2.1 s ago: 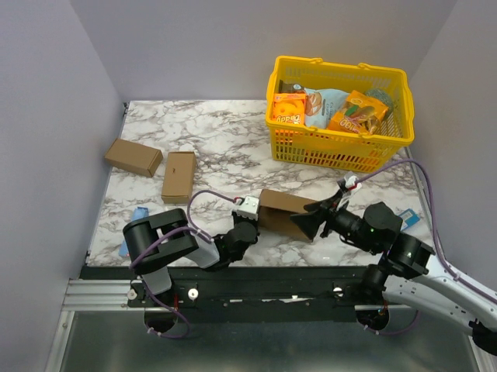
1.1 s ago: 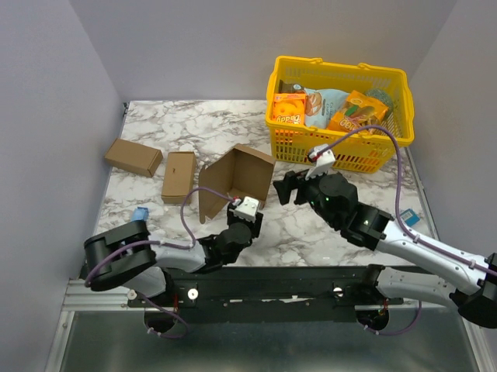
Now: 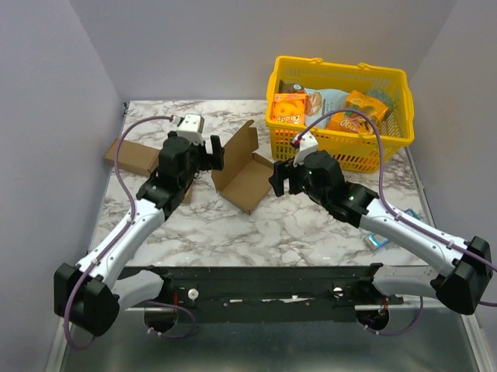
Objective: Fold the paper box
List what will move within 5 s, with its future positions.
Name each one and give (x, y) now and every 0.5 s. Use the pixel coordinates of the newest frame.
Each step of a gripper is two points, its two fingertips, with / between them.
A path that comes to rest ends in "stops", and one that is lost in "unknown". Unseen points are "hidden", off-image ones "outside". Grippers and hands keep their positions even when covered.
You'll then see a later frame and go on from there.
brown cardboard box: (243, 172) (244, 172) (250, 183) (262, 202) (268, 199) (269, 199) (269, 199) (269, 199) (269, 199) (270, 199) (274, 198)
robot's left gripper: (197, 146)/(223, 149) (212, 136)/(234, 142) (230, 158)/(230, 158) (249, 182)/(249, 182) (260, 161)/(266, 174) (226, 126)/(248, 145) (201, 178)/(225, 186) (215, 183)/(235, 189) (226, 185)/(234, 188) (236, 189)/(236, 189) (241, 184)/(241, 184)
robot's right gripper: (270, 179)/(292, 170) (278, 188)/(299, 179) (281, 191)/(302, 182) (289, 197)/(310, 190) (300, 202)/(321, 198) (305, 185)/(324, 183) (302, 173)/(317, 169) (296, 172)/(309, 165) (296, 169)/(303, 165) (298, 168)/(298, 168) (303, 176)/(303, 176)

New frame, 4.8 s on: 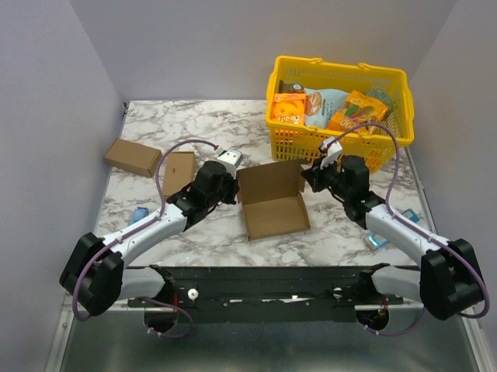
brown cardboard box: (273, 199) (275, 196) (282, 194) (283, 198) (284, 203) (286, 204) (285, 203) (284, 201) (284, 201) (283, 201) (287, 204)
robot's left gripper: (239, 187)/(239, 187) (246, 178)/(246, 178) (254, 178)/(254, 178) (254, 182)/(254, 182) (253, 201)/(253, 201) (254, 205)/(254, 205) (253, 205)/(253, 205) (252, 206)/(253, 207) (242, 211)/(261, 221) (236, 193)/(257, 200) (243, 198)/(260, 202)
robot's right gripper: (301, 172)/(301, 172) (305, 177)/(305, 177) (313, 176)/(313, 176) (312, 184)/(312, 184) (310, 200)/(310, 200) (301, 212)/(318, 214) (304, 200)/(320, 197) (273, 198)/(288, 196) (268, 201)/(282, 200) (265, 199)/(283, 198) (275, 196)/(297, 195)

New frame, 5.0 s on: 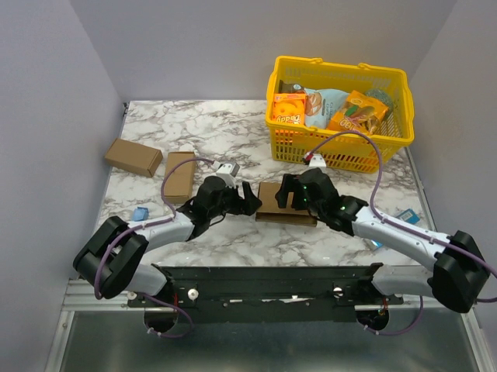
robot's left gripper: (243, 198)/(261, 201) (248, 199)/(262, 202) (253, 204)/(263, 206) (254, 203)/(263, 205) (255, 203)/(263, 205) (256, 203)/(263, 205) (257, 204)/(263, 205) (256, 205)/(263, 207) (252, 197)/(264, 201) (251, 203)/(263, 207) (258, 205)/(264, 207)
robot's right gripper: (277, 195)/(299, 194) (291, 207)/(309, 208) (292, 209)/(313, 211) (305, 215)/(326, 218) (303, 219)/(319, 222) (304, 216)/(320, 220) (316, 219)/(320, 220) (313, 217)/(325, 219) (296, 196)/(314, 192) (291, 216)/(307, 211) (285, 223)/(301, 215)

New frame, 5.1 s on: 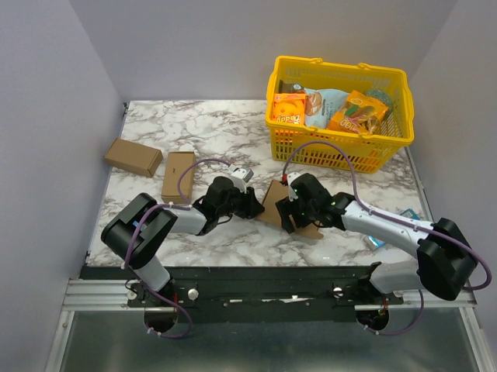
brown cardboard box: (291, 208) (291, 200) (292, 196) (293, 192) (297, 190) (299, 188) (300, 191) (300, 191) (299, 187) (302, 176) (307, 172)
robot's left gripper: (258, 205)/(264, 207) (259, 204)/(264, 207) (260, 204)/(265, 206) (264, 193)/(269, 196) (267, 187)/(270, 189) (267, 186)/(270, 188) (268, 186)/(270, 187) (268, 186)/(270, 187) (268, 185)/(270, 186) (270, 180)/(272, 181) (277, 171)/(279, 172)
robot's right gripper: (283, 226)/(299, 216) (284, 221)/(298, 209) (282, 219)/(298, 203) (280, 204)/(294, 188) (282, 206)/(292, 191) (285, 207)/(295, 193) (288, 194)/(299, 183) (288, 203)/(297, 191) (290, 198)/(302, 185) (290, 196)/(302, 181) (289, 193)/(300, 177)

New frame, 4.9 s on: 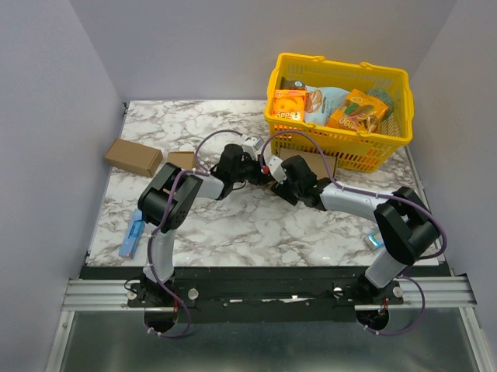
brown cardboard box: (307, 172) (309, 171) (308, 170) (307, 172) (306, 178) (308, 181) (307, 190) (300, 198) (300, 202) (298, 206) (289, 207)
robot's left gripper: (274, 174)/(276, 175) (278, 166)/(283, 168) (276, 168)/(285, 171) (274, 170)/(283, 173) (266, 169)/(277, 170) (246, 169)/(258, 169) (240, 185)/(253, 183) (253, 181)/(266, 178) (267, 190)/(276, 188) (273, 196)/(273, 196) (263, 196)/(263, 196)
robot's right gripper: (290, 193)/(301, 177) (288, 194)/(300, 177) (284, 192)/(299, 176) (286, 195)/(301, 177) (289, 192)/(297, 181) (294, 188)/(294, 188) (292, 198)/(292, 198) (283, 211)/(283, 211) (282, 214)/(282, 214) (272, 225)/(283, 207) (270, 235)/(280, 215)

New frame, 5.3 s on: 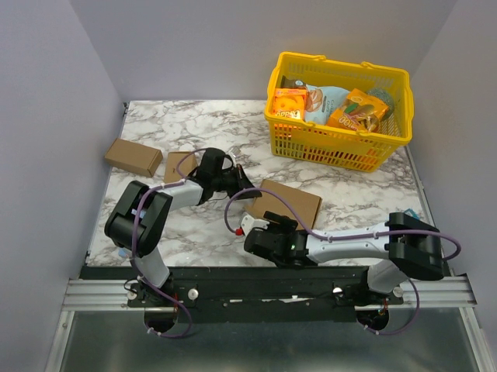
brown cardboard box: (283, 207) (279, 205) (278, 210) (279, 223) (273, 234) (269, 235) (268, 234) (267, 232) stops
robot's left gripper: (261, 193)/(261, 193) (250, 192)/(261, 187) (208, 152)/(227, 161) (239, 192)/(246, 214) (254, 211)/(253, 233) (259, 225)/(258, 235) (261, 218)/(263, 226) (262, 215)/(264, 222) (260, 214)/(263, 220) (258, 211)/(262, 217) (255, 211)/(258, 219)
robot's right gripper: (276, 232)/(284, 217) (282, 224)/(286, 217) (283, 221)/(288, 214) (282, 237)/(284, 230) (280, 246)/(281, 239) (280, 245)/(281, 238) (278, 229)/(285, 211) (271, 230)/(283, 208) (272, 225)/(277, 215) (271, 219)/(271, 219) (277, 218)/(296, 202)

